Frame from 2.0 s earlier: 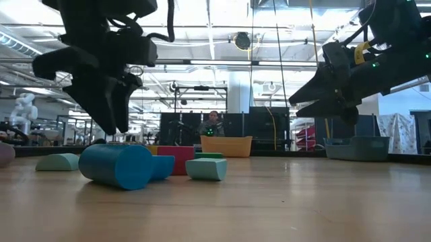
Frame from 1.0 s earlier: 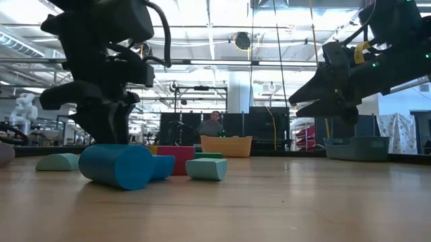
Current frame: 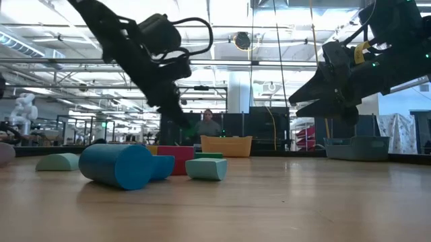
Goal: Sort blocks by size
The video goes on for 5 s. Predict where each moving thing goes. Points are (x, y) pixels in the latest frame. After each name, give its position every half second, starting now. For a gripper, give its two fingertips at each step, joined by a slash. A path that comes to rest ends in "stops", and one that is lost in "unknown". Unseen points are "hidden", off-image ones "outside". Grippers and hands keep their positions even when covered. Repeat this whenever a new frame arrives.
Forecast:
small green block: (189, 131) (210, 108) (221, 124) (220, 132) hidden hidden hidden hidden hidden hidden hidden
robot's left gripper: (189, 126)/(189, 127) (208, 105)/(212, 106) (220, 120)/(224, 121) (217, 126)/(223, 128) (218, 124)/(225, 126) (213, 118)/(217, 119) (194, 131)/(197, 129) (161, 134)/(167, 131) (155, 134)/(161, 132) (154, 146)/(159, 147) (152, 161)/(155, 166)

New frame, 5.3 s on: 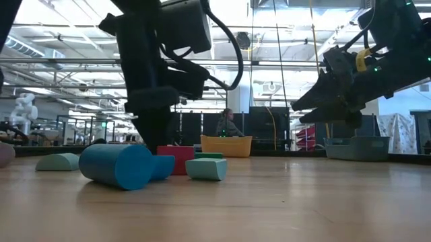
robot's left gripper: (159, 161)/(161, 164) (192, 153)/(195, 155) (225, 128)/(229, 129) (218, 124)/(222, 125) (219, 131)/(224, 131) (219, 130)/(225, 131) (214, 123)/(219, 122) (176, 136)/(177, 135) (144, 107)/(142, 105) (60, 107)/(54, 104) (6, 102)/(7, 105)

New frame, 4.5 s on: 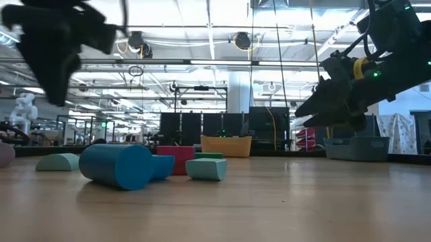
pale pink cylinder: (1, 155) (1, 155) (1, 155) (8, 154) (25, 154) (54, 154) (74, 154) (78, 154) stops
small blue block: hidden hidden hidden hidden hidden hidden (81, 129) (142, 119) (185, 124) (211, 126) (225, 133)
robot's left gripper: (60, 107)/(54, 104) (6, 102)/(7, 105) outside outside outside outside (53, 137)/(57, 137) (138, 128)/(144, 125) (188, 127)/(194, 124) (213, 121)/(219, 120) (223, 133)/(229, 133)
robot's right gripper: (295, 115)/(304, 125) (296, 115)/(304, 125) (298, 114)/(306, 124) (299, 113)/(307, 124) (296, 121)/(304, 132) stops

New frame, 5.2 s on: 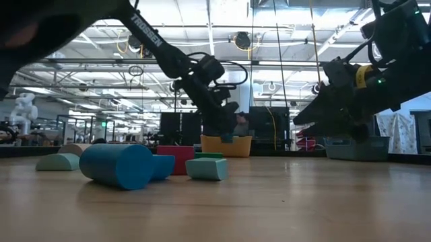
robot's left gripper: (225, 132)/(232, 132) (222, 131)/(228, 132) (216, 112)/(221, 111) (196, 109)/(197, 106) (154, 114)/(152, 111) (110, 121)/(100, 117) (57, 122)/(34, 118) outside outside outside outside

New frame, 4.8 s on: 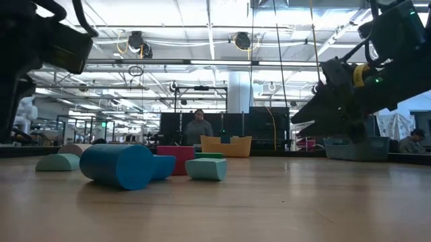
small red block: hidden hidden hidden hidden (22, 141) (114, 125) (172, 118) (204, 118) (212, 126) (211, 135) (213, 138)
robot's left gripper: (3, 143)/(0, 136) outside outside outside (12, 156)/(18, 155) (123, 133)/(128, 132) (183, 115)/(188, 114) (206, 117)/(211, 117) (214, 126)/(218, 128) (213, 128)/(218, 130) (210, 116)/(215, 117)

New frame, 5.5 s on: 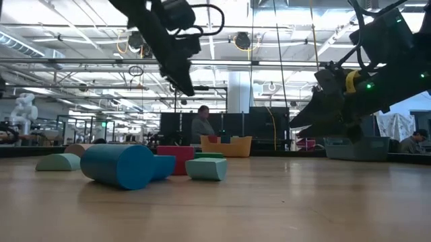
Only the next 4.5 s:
small yellow block: hidden hidden hidden hidden hidden hidden hidden hidden (0, 147) (62, 136)
robot's left gripper: (189, 96)/(192, 95) (150, 99)/(151, 98) (96, 93)/(83, 90) (28, 88)/outside outside outside outside outside outside (54, 138)/(58, 141)

